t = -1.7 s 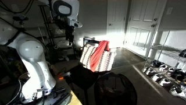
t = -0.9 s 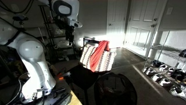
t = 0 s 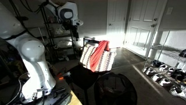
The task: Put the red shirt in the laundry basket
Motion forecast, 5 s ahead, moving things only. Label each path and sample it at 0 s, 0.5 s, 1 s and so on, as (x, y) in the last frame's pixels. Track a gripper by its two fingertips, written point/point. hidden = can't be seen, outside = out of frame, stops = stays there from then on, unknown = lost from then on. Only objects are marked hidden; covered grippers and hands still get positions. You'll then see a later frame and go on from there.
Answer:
gripper: (77, 41)/(75, 37) (84, 40)/(82, 36) (90, 38)/(88, 34) (96, 37)/(95, 34) (93, 40)/(92, 36) (93, 40)/(92, 36) (98, 41)/(98, 38) (105, 44)/(105, 41) (108, 44)/(108, 40) (105, 43)/(106, 39) (105, 43)/(105, 39)

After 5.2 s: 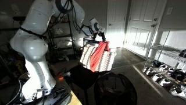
red shirt: (99, 54) (99, 54) (99, 54) (99, 54) (99, 54) (99, 54) (99, 54) (99, 53) (102, 50) (107, 45) (117, 45)
gripper: (106, 43)/(106, 40) (109, 44)/(106, 42) (109, 45)/(105, 42) (106, 44)/(102, 42) (107, 45)/(103, 43) (106, 46)/(102, 43) (105, 45)/(104, 44) (105, 44)/(105, 43) (105, 39)/(105, 39) (109, 33)/(109, 33) (118, 32)/(118, 31)

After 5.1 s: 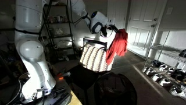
red shirt: (118, 45) (125, 47) (122, 51) (118, 54) (124, 55) (124, 57) (122, 60) (121, 62) (121, 63) (120, 65) (118, 66)
gripper: (119, 32)/(119, 32) (124, 31)/(124, 31) (120, 38)/(120, 38) (120, 41)/(120, 40) (126, 39)/(126, 39) (127, 41)/(127, 40) (126, 44)/(126, 44) (126, 44)/(126, 44) (126, 45)/(126, 45) (126, 46)/(126, 46) (124, 47)/(124, 47)

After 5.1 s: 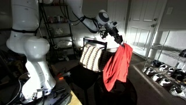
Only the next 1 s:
red shirt: (118, 66) (116, 90) (115, 90)
gripper: (124, 47)/(123, 47) (125, 45)/(122, 46) (124, 44)/(120, 46)

